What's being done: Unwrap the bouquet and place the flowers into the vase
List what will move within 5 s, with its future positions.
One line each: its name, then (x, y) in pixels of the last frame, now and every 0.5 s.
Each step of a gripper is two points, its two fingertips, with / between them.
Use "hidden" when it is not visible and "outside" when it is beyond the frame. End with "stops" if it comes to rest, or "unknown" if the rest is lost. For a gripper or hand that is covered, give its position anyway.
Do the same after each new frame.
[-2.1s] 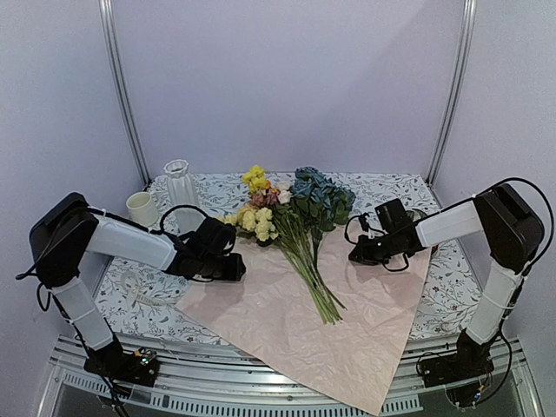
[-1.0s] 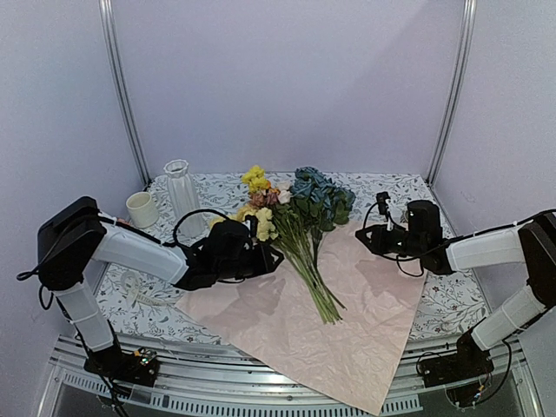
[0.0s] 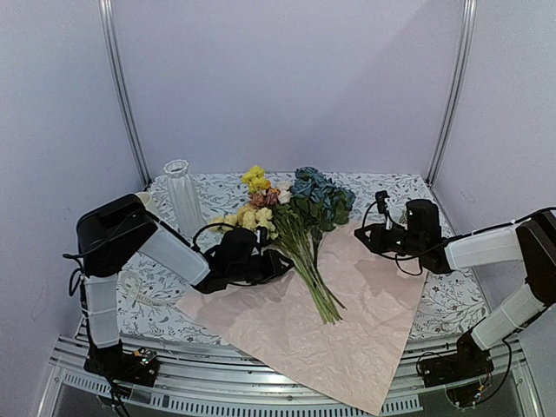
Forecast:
blue rose bunch: (320, 206) (320, 206) (320, 206) (320, 206) (320, 206) (320, 206) (320, 206) (321, 201) (329, 187) (330, 161) (305, 143)
robot's left gripper: (285, 266)/(292, 263) (288, 268)/(294, 264) (291, 267)/(296, 263) (293, 252)/(293, 252) (285, 247)/(287, 246) (276, 243)/(279, 242) (271, 245)/(274, 244) (270, 246)/(273, 245) (267, 246)/(270, 245) (268, 243)/(278, 241) (290, 219)/(305, 221)
robot's right gripper: (356, 232)/(359, 232) (356, 232)/(359, 232) (355, 230)/(358, 230) (355, 231)/(358, 230) (338, 239)/(341, 239) (315, 254)/(320, 253) (312, 254)/(319, 254) (315, 252)/(317, 252) (329, 237)/(330, 237) (341, 222)/(343, 221) (321, 227)/(322, 226)

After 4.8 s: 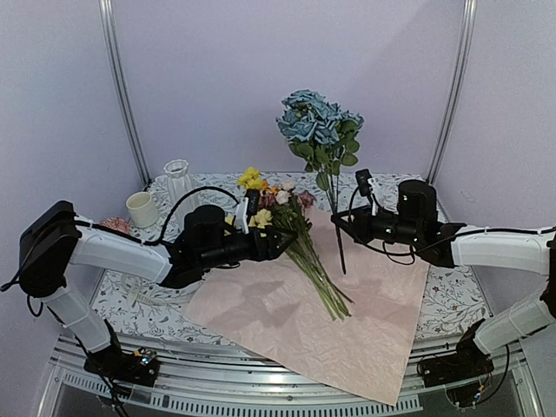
blue rose bunch: (321, 142) (289, 143) (284, 144) (276, 144) (214, 107) (148, 62) (138, 44) (149, 48) (197, 82) (280, 149) (318, 187)
robot's left gripper: (281, 235)/(297, 234) (297, 206)/(307, 208) (305, 203)/(308, 204) (301, 211)/(301, 211) (235, 166)/(235, 166) (175, 116)/(175, 116) (160, 96)/(160, 96) (163, 97)/(163, 97) (213, 126)/(213, 126) (299, 203)/(299, 203) (337, 227)/(338, 227)
robot's right gripper: (332, 219)/(333, 218) (314, 232)/(315, 231) (310, 236)/(311, 234) (310, 237)/(321, 222) (325, 223)/(343, 207) (340, 229)/(365, 217) (337, 234)/(368, 222) (337, 234)/(368, 222) (336, 234)/(368, 221) (331, 235)/(357, 217) (365, 229)/(393, 222)

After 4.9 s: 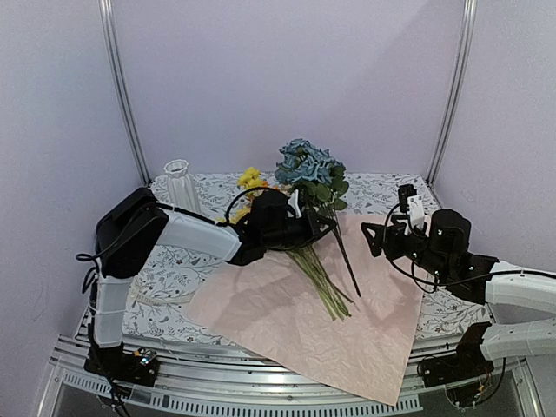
blue rose bunch: (316, 183) (325, 205) (330, 218) (330, 218) (331, 217) (337, 211) (342, 213) stops
robot's left gripper: (334, 223)/(334, 223) (334, 239)/(344, 227) (315, 242)/(332, 224) (278, 227)/(305, 215) (252, 230)/(284, 224) (248, 228)/(280, 224) (245, 226)/(277, 223) (234, 229)/(267, 227) (231, 227)/(264, 228) stops
robot's right gripper: (362, 226)/(390, 218) (359, 240)/(387, 235) (343, 242)/(366, 239) (336, 258)/(352, 257) (336, 264)/(346, 264) (346, 255)/(348, 255) (350, 250)/(360, 250) (331, 260)/(339, 258) (324, 267)/(331, 265) (318, 268)/(324, 266) (317, 272)/(322, 271)

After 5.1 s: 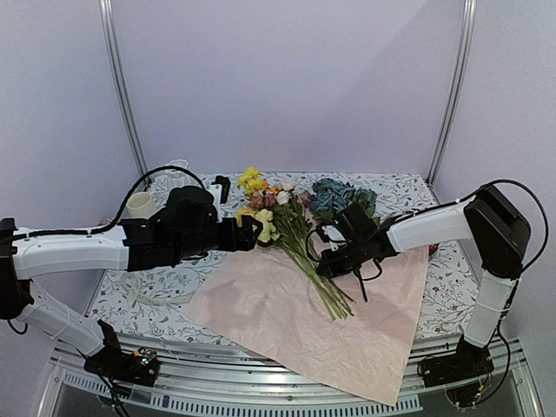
white and mauve rose stem: (308, 236) (316, 212) (316, 183) (306, 175) (294, 168) (290, 163) (271, 156) (217, 128) (168, 95) (146, 81) (138, 67)
robot's left gripper: (229, 225)/(262, 226) (232, 225)/(264, 226) (262, 223)/(286, 225) (277, 213)/(297, 216) (289, 193)/(300, 195) (296, 198)/(300, 199) (291, 197)/(291, 197) (223, 162)/(223, 162) (173, 123)/(173, 123) (155, 107)/(155, 107) (139, 89)/(139, 89)
robot's right gripper: (318, 272)/(321, 271) (325, 248)/(326, 248) (323, 233)/(324, 233) (325, 226)/(326, 225) (311, 237)/(312, 236) (308, 242)/(309, 241) (302, 249)/(316, 233) (323, 224)/(352, 206) (340, 230)/(374, 216) stops

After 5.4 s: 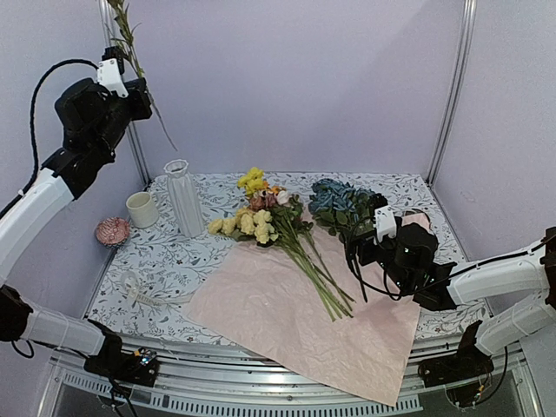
white and mauve rose stem: (133, 54) (143, 81) (163, 120) (169, 134) (173, 143) stops
robot's left gripper: (143, 82)/(143, 82) (148, 105)/(148, 105) (164, 139)/(164, 139) (155, 153)/(180, 149) (139, 148)/(170, 139) (142, 168)/(168, 158) (191, 204)/(212, 198) (206, 217)/(229, 209) (207, 221)/(228, 215) stops
robot's right gripper: (341, 228)/(375, 216) (341, 227)/(376, 215) (341, 227)/(376, 215) (341, 227)/(375, 215) (340, 229)/(374, 216) (339, 231)/(372, 218) (333, 231)/(366, 219) (327, 233)/(359, 226) (323, 245)/(353, 237) (320, 255)/(347, 247) (319, 260)/(338, 256)

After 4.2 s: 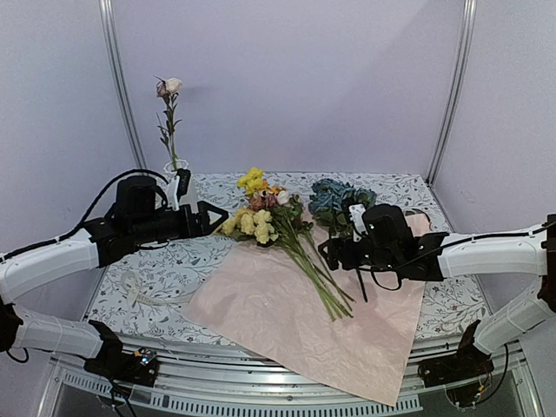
robot's right gripper: (320, 248)/(349, 241) (321, 258)/(346, 252) (319, 264)/(334, 260) (320, 266)/(333, 262) (319, 268)/(330, 265) (317, 267)/(327, 265) (318, 266)/(326, 264) (323, 258)/(325, 257) (326, 250)/(329, 250) (326, 260)/(332, 259) (324, 264)/(329, 262)

